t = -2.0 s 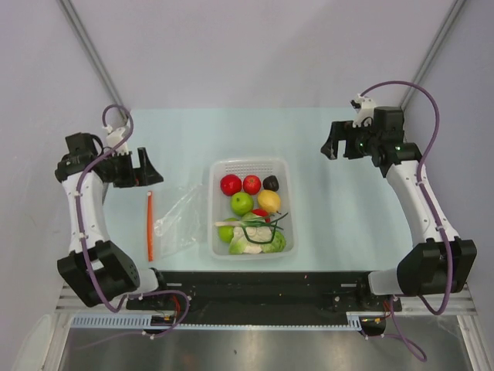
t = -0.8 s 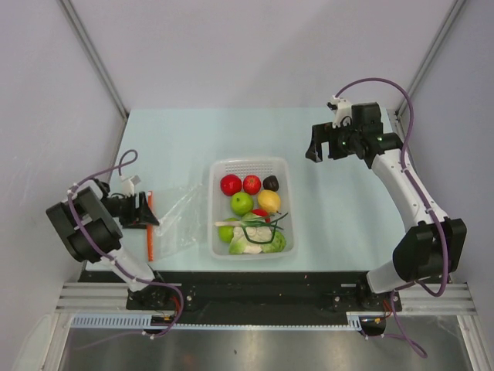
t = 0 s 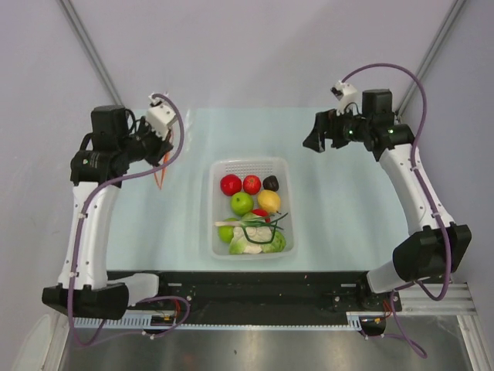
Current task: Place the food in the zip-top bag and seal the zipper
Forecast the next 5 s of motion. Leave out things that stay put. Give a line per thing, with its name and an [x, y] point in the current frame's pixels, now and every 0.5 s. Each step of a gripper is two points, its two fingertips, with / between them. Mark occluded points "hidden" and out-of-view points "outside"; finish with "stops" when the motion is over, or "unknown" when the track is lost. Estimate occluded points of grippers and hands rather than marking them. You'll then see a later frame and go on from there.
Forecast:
clear zip-top bag with orange zipper: [174, 144] [268, 127] [273, 161] [278, 167] [289, 165] [326, 170] [324, 188] [319, 191] stops
green onion: [256, 226] [256, 226] [256, 226] [256, 226] [256, 226] [256, 226] [256, 226] [256, 226] [247, 187] [251, 187] [262, 196]
robot's left gripper: [171, 145]/[171, 145] [242, 150]/[242, 150] [263, 157]/[263, 157] [270, 156]/[270, 156] [267, 155]/[267, 155] [274, 171]/[269, 180] [243, 184]/[243, 217] [253, 221]/[253, 236] [249, 184]/[249, 184] [253, 180]/[260, 198] [218, 184]/[224, 203]
robot's right gripper: [305, 143]/[325, 135] [338, 113]/[361, 104] [289, 139]/[305, 121] [274, 149]/[284, 136] [313, 140]/[313, 140] [343, 151]/[343, 151] [331, 173]/[331, 173] [325, 175]/[325, 175] stops

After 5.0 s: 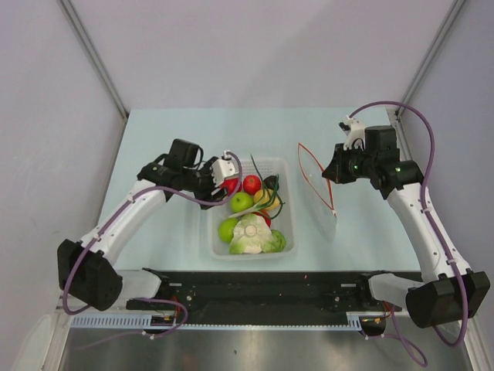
green onion: [262, 196] [263, 196] [264, 197] [266, 196] [266, 197] [268, 196] [253, 145] [263, 165] [270, 175] [269, 174] [266, 172]
robot's left gripper: [218, 184]/[224, 203] [235, 199]/[236, 213] [256, 198]/[257, 215] [262, 203]/[262, 203] [259, 182]/[261, 198] [266, 208]/[266, 209] [250, 163]/[250, 163] [271, 175]/[271, 176] [251, 167]/[258, 177] [247, 187]/[248, 192] [253, 190]/[255, 199]

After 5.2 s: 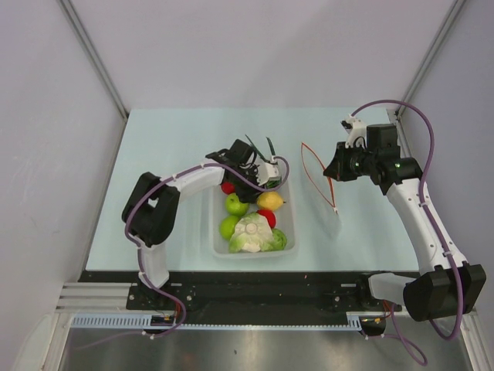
green onion: [264, 171] [266, 173] [269, 174] [259, 169] [248, 162] [240, 171] [239, 178] [239, 178] [239, 178] [239, 178] [241, 149]
robot's left gripper: [252, 192]/[255, 202] [254, 194]/[254, 194] [262, 170]/[267, 184] [271, 182]/[272, 185] [262, 164]/[262, 164] [232, 189]/[234, 194] [208, 162]/[222, 180] [189, 192]/[200, 186] [197, 186]/[203, 179] [207, 189]/[211, 184] [207, 177]/[207, 177]

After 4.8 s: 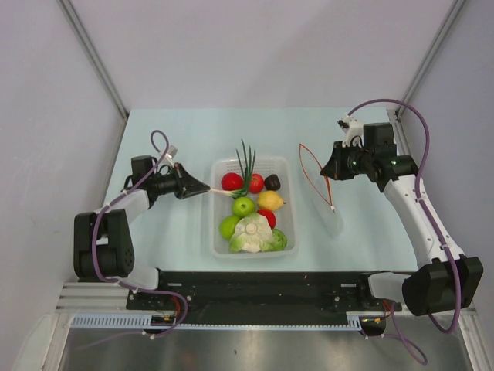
clear zip-top bag with orange zipper: [321, 189] [313, 172] [304, 178] [302, 171] [302, 166] [304, 179] [300, 182] [306, 182] [310, 187] [292, 179] [301, 174]
green onion: [239, 178] [244, 111] [277, 111] [293, 92] [306, 121] [295, 138] [295, 144] [295, 158] [294, 175] [284, 174] [296, 171]
robot's left gripper: [209, 188]/[209, 188] [210, 130]/[210, 130] [263, 123]/[263, 123] [275, 111]/[275, 111] [286, 140]/[286, 140] [273, 153]/[273, 153] [280, 158]/[280, 158] [280, 171]/[280, 171] [276, 184]/[276, 184] [261, 184]/[261, 184] [274, 175]/[274, 175]
robot's right gripper: [322, 172]/[322, 172] [320, 159]/[320, 159] [305, 158]/[305, 158] [305, 153]/[305, 153] [307, 148]/[307, 148] [309, 148]/[309, 148] [289, 149]/[289, 149] [289, 146]/[289, 146] [288, 151]/[288, 151] [292, 153]/[292, 153] [277, 160]/[277, 160]

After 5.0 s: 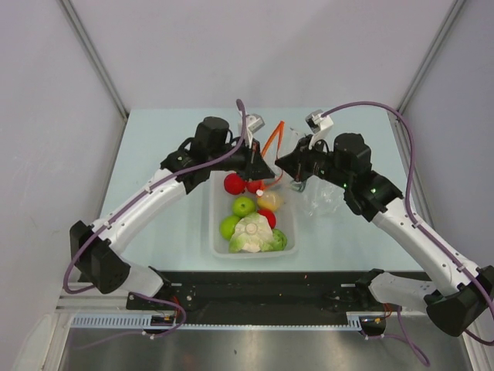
clear zip-top bag with orange zipper: [301, 174] [301, 174] [279, 172] [263, 166] [255, 159] [268, 163] [298, 151] [310, 163] [309, 168] [307, 171] [303, 181]
green onion: [296, 171] [315, 184] [287, 178] [265, 173] [252, 171] [267, 176] [298, 159] [314, 171] [309, 178] [308, 182] [307, 189]
white cauliflower with green leaves: [252, 233] [252, 233] [252, 233] [252, 233] [252, 233] [252, 233] [252, 233] [252, 233] [251, 228] [250, 220] [274, 164]
robot's left gripper: [274, 175]/[274, 175] [289, 185]/[289, 185] [282, 187]/[292, 191] [253, 158]/[267, 175] [272, 156]/[280, 169] [274, 156]/[288, 176] [231, 163]/[245, 186] [246, 213]/[252, 238] [248, 222]/[252, 245] [248, 225]/[248, 227] [261, 148]/[265, 156]
robot's right gripper: [277, 160]/[277, 160] [273, 154]/[273, 154] [289, 149]/[289, 149] [291, 155]/[291, 155] [281, 157]/[281, 157] [285, 152]/[285, 152] [323, 143]/[323, 143] [333, 154]/[333, 154] [332, 158]/[332, 158] [329, 161]/[329, 161] [317, 170]/[317, 170]

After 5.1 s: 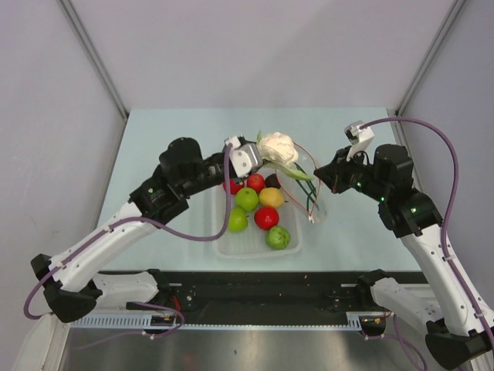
clear zip-top bag with orange zipper: [302, 183] [298, 187] [298, 189] [299, 191] [296, 187] [305, 182] [307, 183] [319, 184] [310, 189] stops
green onion: [307, 190] [306, 192] [309, 198] hidden hidden hidden [296, 192] [315, 190] [311, 193] [310, 195] hidden
white cauliflower with green leaves: [279, 153] [286, 183] [299, 188] [304, 197] [302, 201] [306, 201] [308, 200] [326, 198] [319, 204] [318, 206] [318, 208]
green pear: [236, 220] [236, 220] [236, 220] [236, 220] [236, 220] [236, 220] [236, 220] [236, 220] [238, 221] [264, 178] [301, 192]
robot's left gripper: [268, 146]/[272, 156] [280, 175]/[281, 187] [297, 176]/[295, 190] [303, 173]/[294, 202] [291, 170]/[288, 190] [240, 149]/[249, 169] [228, 193]/[240, 212] [234, 203]/[243, 225] [233, 212]/[241, 231] [256, 179]/[263, 195] [301, 167]/[312, 187]
robot's right gripper: [316, 170]/[316, 170] [314, 174]/[314, 174] [306, 171]/[306, 171] [304, 164]/[304, 164] [308, 166]/[308, 166] [324, 166]/[324, 166] [331, 162]/[331, 162] [338, 156]/[338, 156] [328, 170]/[328, 170] [325, 175]/[325, 175] [326, 174]/[326, 174]

